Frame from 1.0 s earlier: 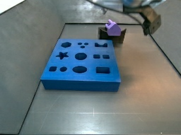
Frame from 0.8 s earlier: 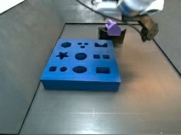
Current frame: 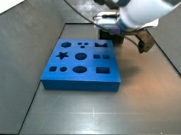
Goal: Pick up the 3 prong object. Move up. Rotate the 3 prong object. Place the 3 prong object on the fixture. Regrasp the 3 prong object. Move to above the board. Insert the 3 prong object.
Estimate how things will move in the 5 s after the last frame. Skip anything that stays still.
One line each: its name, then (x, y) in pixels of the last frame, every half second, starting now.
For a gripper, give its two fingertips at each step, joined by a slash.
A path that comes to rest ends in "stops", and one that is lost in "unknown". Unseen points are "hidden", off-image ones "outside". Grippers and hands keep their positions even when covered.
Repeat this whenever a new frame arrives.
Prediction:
purple three-prong object: (113, 28) (118, 16) (122, 6) hidden hidden hidden hidden (87, 3) (87, 4) (87, 7) (88, 10)
gripper: (118, 31)/(110, 31) (123, 20)/(114, 20) (127, 5)/(118, 5) outside outside outside outside outside outside outside outside

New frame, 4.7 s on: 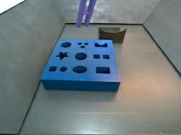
purple three-prong object: (87, 8) (89, 10) (91, 13) (92, 17) (90, 17) (90, 19) (90, 21) (91, 21) (91, 22) (90, 22) (88, 23)
blue board with shaped holes: (81, 64) (81, 64) (81, 64) (81, 64) (81, 64) (81, 64) (81, 64) (81, 64) (80, 63) (78, 62) (76, 60)
gripper: outside outside outside (101, 5)/(94, 8) (97, 9)/(91, 12) (96, 11)/(91, 13) (98, 16)/(93, 18) (99, 16)/(94, 18) (104, 17)/(99, 18) (104, 21)/(99, 23) (99, 20)/(95, 22)

